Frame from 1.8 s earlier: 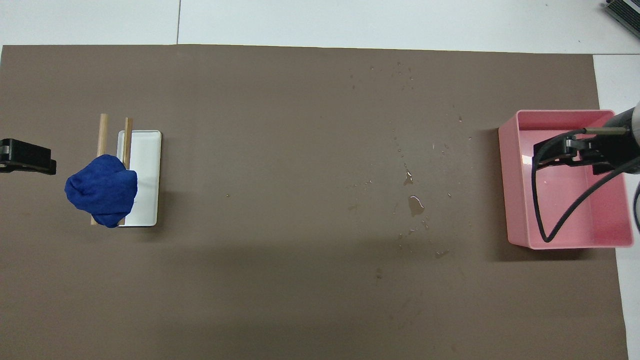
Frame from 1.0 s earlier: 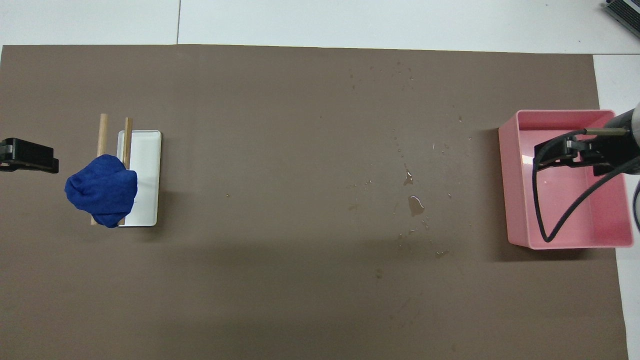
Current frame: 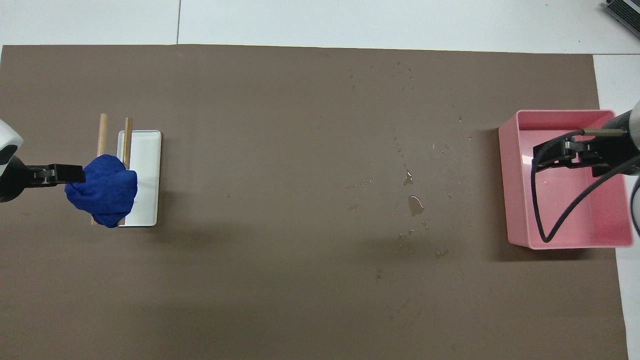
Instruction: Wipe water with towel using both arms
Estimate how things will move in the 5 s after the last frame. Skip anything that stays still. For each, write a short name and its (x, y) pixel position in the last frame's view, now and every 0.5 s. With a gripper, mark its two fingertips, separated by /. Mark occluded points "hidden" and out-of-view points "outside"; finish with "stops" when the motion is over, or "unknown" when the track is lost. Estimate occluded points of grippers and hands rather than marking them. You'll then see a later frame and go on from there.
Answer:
blue towel: (102, 190) (102, 190) (101, 191) (99, 193) (105, 185) (178, 179) (272, 172) (335, 172) (342, 151) (349, 141) (352, 153)
robot's left gripper: (76, 175)/(27, 181) (98, 179)/(53, 184) (97, 182)/(62, 186) (86, 186)/(74, 187) (80, 172)/(70, 175) (160, 164)/(153, 170) (252, 156)/(246, 164) (316, 155)/(313, 166) (325, 130)/(325, 142) (335, 130)/(335, 142) (338, 133)/(338, 145)
robot's right gripper: (593, 170)/(536, 166) (591, 172)/(535, 168) (590, 174)/(534, 170) (591, 175)/(535, 170) (591, 175)/(535, 170) (567, 172)/(513, 157) (474, 191)/(437, 148) (410, 206)/(386, 154) (382, 209)/(365, 156) (372, 187)/(361, 132) (380, 169)/(372, 110)

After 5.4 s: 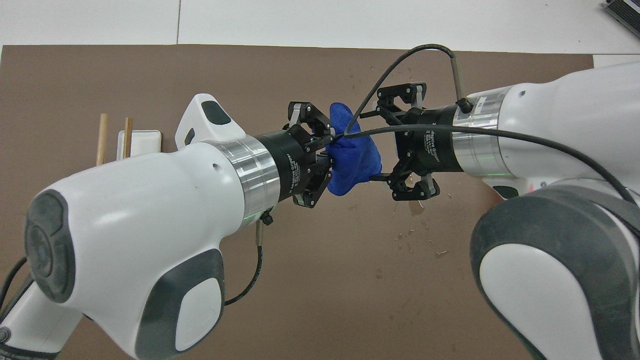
blue towel: (351, 153) (352, 150) (353, 146) (356, 145) (373, 136) (403, 115) (406, 116) (402, 152) (404, 183) (407, 216) (410, 258)
robot's left gripper: (339, 133)/(339, 145) (339, 131)/(339, 143) (340, 129)/(341, 141) (341, 129)/(342, 145) (323, 132)/(308, 186) (205, 155)/(166, 194) (74, 166)/(18, 186) (29, 177)/outside (26, 167)/outside (34, 173)/outside (38, 173)/outside
robot's right gripper: (373, 175)/(365, 118) (363, 154)/(358, 119) (360, 141)/(359, 132) (361, 141)/(359, 133) (377, 135)/(375, 127) (422, 107)/(420, 100) (412, 112)/(410, 108) (410, 149)/(407, 145) (414, 184)/(410, 180) (418, 219)/(414, 216) (421, 260)/(417, 256)

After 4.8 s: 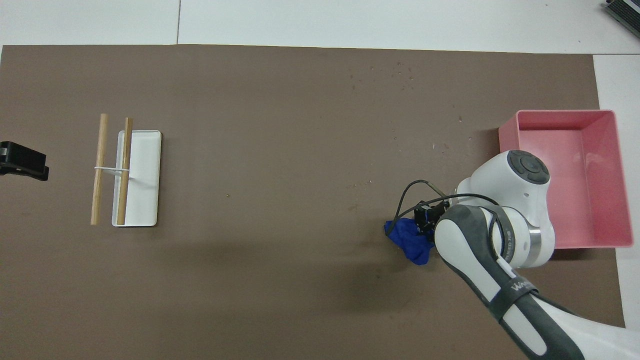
blue towel: (410, 239) (409, 280) (414, 312) (401, 309) (391, 285) (431, 251) (481, 210) (554, 178) (563, 191) (562, 204) (561, 213)
robot's left gripper: (37, 173)/outside (38, 173)/outside (40, 173)/outside (53, 171)/outside (54, 170)/outside (55, 170)/outside (62, 165)/(2, 166) stops
robot's right gripper: (421, 240)/(417, 236) (421, 280)/(417, 275) (427, 310)/(423, 306) (411, 304)/(407, 300) (394, 274)/(390, 270) (437, 242)/(433, 238) (495, 202)/(490, 198) (569, 169)/(563, 167) (572, 184)/(567, 183) (583, 207)/(570, 204) (634, 185)/(588, 177)

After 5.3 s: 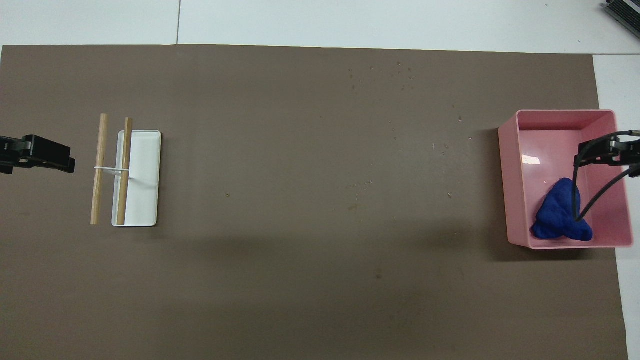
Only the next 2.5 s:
robot's right gripper: (631, 171)/(579, 162) (606, 172)/(547, 163) (607, 173)/(547, 164) (608, 176)/(549, 166) (617, 180)/(558, 169) (614, 181)/(555, 172)

